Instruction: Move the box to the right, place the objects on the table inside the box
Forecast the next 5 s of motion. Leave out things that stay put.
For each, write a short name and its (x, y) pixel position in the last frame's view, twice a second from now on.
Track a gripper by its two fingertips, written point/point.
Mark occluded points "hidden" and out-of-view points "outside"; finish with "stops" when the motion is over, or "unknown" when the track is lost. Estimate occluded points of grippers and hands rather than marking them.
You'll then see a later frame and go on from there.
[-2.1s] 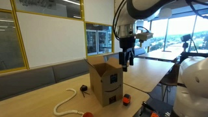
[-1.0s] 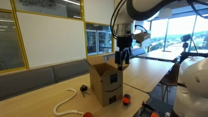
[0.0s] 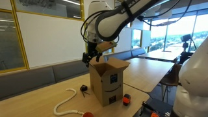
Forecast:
open cardboard box: (106, 82) (106, 82) (106, 82) (109, 80) (112, 79) (116, 76) (119, 73) (123, 72) (125, 73) stops
gripper: (97, 62)/(88, 67) (94, 64)/(85, 69) (93, 65)/(85, 69) (90, 66)/(87, 68) (94, 64)/(94, 64) (104, 61)/(104, 61) (109, 56)/(108, 56) (113, 56)/(112, 57) (115, 58)/(115, 58) (113, 59)/(112, 60) (113, 56)/(108, 60)

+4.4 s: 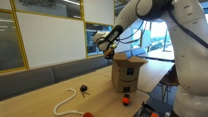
gripper: (114, 59)/(113, 60) (113, 57)/(109, 60) (109, 51)/(102, 56) (98, 54)/(90, 57) (93, 66)/(84, 69) (92, 78)/(85, 81) (90, 82)/(84, 86) (90, 83)/(84, 87) (89, 83)/(84, 87) (87, 86)/(83, 89) (87, 87)/(82, 91)

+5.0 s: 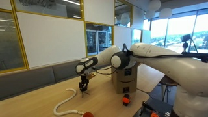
black tape measure with strap: (84, 88) (82, 85) (81, 82) (77, 68) (82, 58) (90, 51) (101, 47) (113, 46) (121, 49) (121, 54) hidden
gripper: (87, 87)/(82, 91) (87, 87)/(83, 90) (85, 81)/(80, 84) (81, 68)/(75, 70) (85, 57)/(78, 58) (94, 51)/(88, 53) (104, 48)/(97, 49) (120, 45)/(112, 46) (126, 50)/(118, 51) (126, 57)/(119, 58) (126, 61)/(118, 61)

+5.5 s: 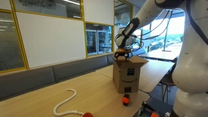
gripper: (126, 60)/(118, 60) (122, 58)/(113, 58) (120, 54)/(110, 55) (119, 63)/(108, 63) (125, 73)/(113, 72) (125, 77)/(114, 76) (124, 81)/(114, 79) (126, 85)/(115, 83) (128, 90)/(117, 88) (131, 92)/(121, 90) (133, 99)/(123, 96)

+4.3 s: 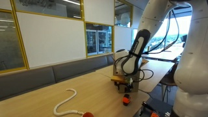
orange and black tape measure: (126, 100) (126, 100) (126, 100) (127, 100) (125, 97) (122, 91) (117, 84) (112, 76) (112, 61) (117, 42) (119, 44)
gripper: (129, 92)/(119, 90) (133, 96)/(123, 94) (132, 103)/(122, 99) (130, 103)/(124, 101) (129, 100)/(123, 98) (125, 95)/(119, 94) (119, 91)/(113, 90) (115, 79)/(108, 78) (115, 62)/(109, 61) (120, 40)/(114, 39) (121, 46)/(116, 45)

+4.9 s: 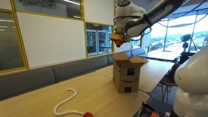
orange and black tape measure: (119, 43) (120, 49) (121, 55) (122, 59) hidden hidden hidden hidden hidden hidden hidden
gripper: (122, 44)/(116, 43) (122, 53)/(117, 52) (124, 58)/(119, 57) (126, 61)/(120, 59) (125, 59)/(118, 57) (118, 52)/(110, 51) (109, 58)/(100, 57) (102, 71)/(91, 71) (105, 83)/(93, 84) (106, 93)/(94, 95) (102, 105)/(88, 108)

